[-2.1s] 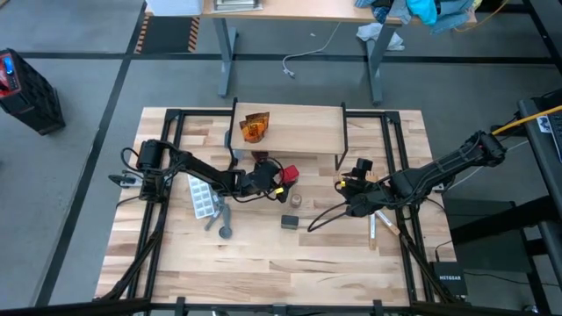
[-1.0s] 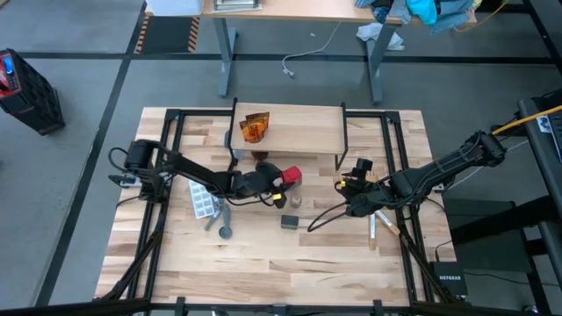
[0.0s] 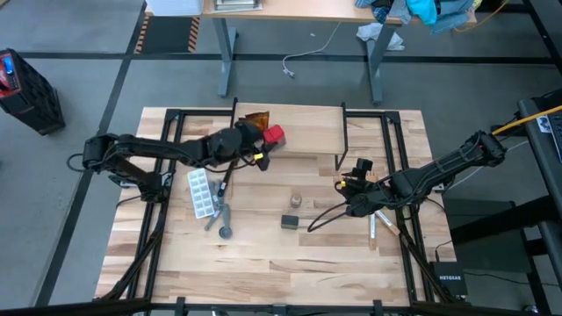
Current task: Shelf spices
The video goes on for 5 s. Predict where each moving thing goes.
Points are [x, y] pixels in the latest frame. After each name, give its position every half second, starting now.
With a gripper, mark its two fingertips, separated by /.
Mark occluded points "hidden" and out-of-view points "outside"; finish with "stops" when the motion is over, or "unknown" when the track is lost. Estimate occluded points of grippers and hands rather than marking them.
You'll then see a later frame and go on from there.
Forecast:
robot's left gripper: [271, 133]/[277, 142] [271, 130]/[279, 141] [273, 125]/[281, 136] [277, 130]/[284, 142] [279, 166]/[280, 171] [273, 160]/[273, 160] [270, 147]/[270, 147] [275, 146]/[275, 146] [278, 155]/[278, 155] [255, 170]/[255, 170] [236, 189]/[236, 189]
robot's right gripper: [339, 189]/[343, 175] [339, 189]/[343, 175] [339, 189]/[343, 175] [339, 189]/[343, 175] [339, 189]/[343, 175] [339, 189]/[343, 175] [339, 189]/[342, 175] [339, 189]/[342, 175] [335, 190]/[338, 176] [328, 195]/[332, 180] [317, 199]/[320, 184]

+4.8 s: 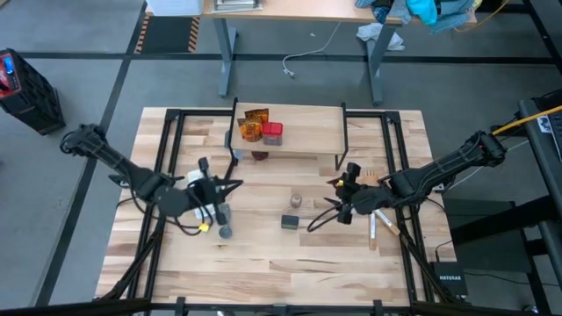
dark green spice tin: [290, 222] [290, 222] [290, 222] [290, 222] [290, 218] [294, 195] [298, 173] [300, 153] [297, 144] [295, 137] [295, 137]
robot's left gripper: [243, 180]/[243, 181] [231, 199]/[231, 200] [232, 211]/[232, 212] [233, 213]/[233, 214] [233, 213]/[233, 214] [233, 210]/[233, 210] [238, 211]/[238, 211] [254, 216]/[254, 216] [262, 215]/[262, 215] stops
robot's right gripper: [325, 197]/[328, 183] [315, 195]/[319, 180] [305, 221]/[306, 206] [293, 232]/[294, 217] [286, 228]/[288, 216] [284, 219]/[285, 212] [299, 184]/[300, 176] [298, 154]/[299, 147] [298, 141]/[299, 134] [293, 140]/[294, 134] [293, 141]/[296, 126]

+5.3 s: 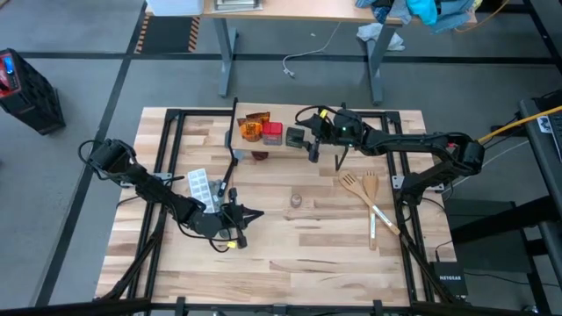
robot's right gripper: [292, 139]/[296, 123] [298, 130]/[303, 114] [317, 148]/[317, 130] [324, 204]/[320, 186] [320, 224]/[319, 207] [314, 217]/[316, 201] [307, 212]/[310, 197] [303, 209]/[307, 194] [296, 210]/[299, 196] [284, 211]/[287, 197] [284, 208]/[287, 199]

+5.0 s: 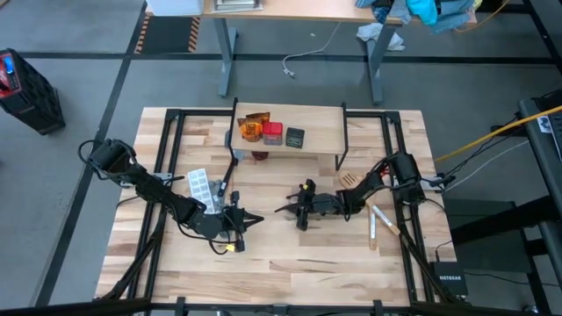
small clear spice shaker: [295, 201] [300, 189] [309, 166] [314, 146] [316, 143] [318, 137] stops
robot's right gripper: [284, 208]/[287, 199] [282, 198]/[285, 189] [296, 164]/[302, 155] [304, 144]/[311, 136] [307, 142]/[314, 135] [308, 133]/[315, 127] [305, 134]/[316, 124] [305, 133]/[316, 125] stops

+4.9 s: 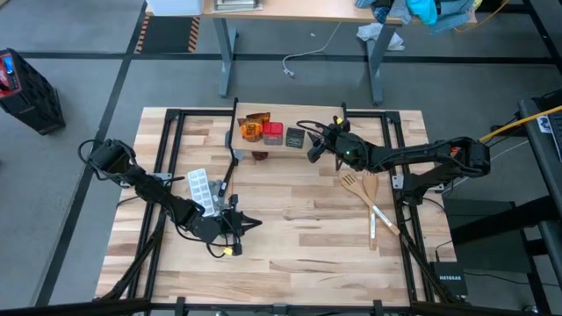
robot's right gripper: [309, 133]/[316, 127] [313, 127]/[322, 123] [315, 131]/[324, 127] [313, 128]/[322, 124] [317, 126]/[326, 123] [317, 127]/[327, 125] [316, 128]/[327, 125] [315, 126]/[325, 124] [310, 127]/[320, 124] stops

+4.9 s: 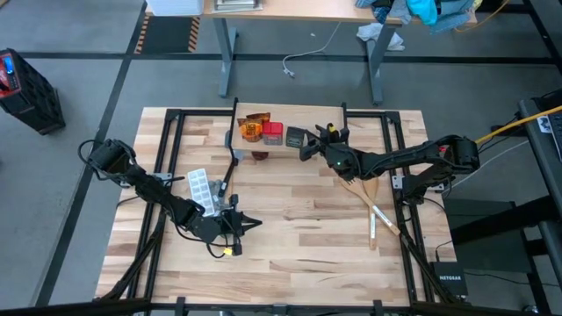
robot's left gripper: [262, 223]/[262, 223] [262, 223]/[262, 223] [262, 223]/[262, 223] [264, 219]/[264, 219] [266, 190]/[266, 191] [236, 175]/[236, 175] [224, 195]/[224, 195] [222, 203]/[222, 203] [222, 212]/[222, 212] stops

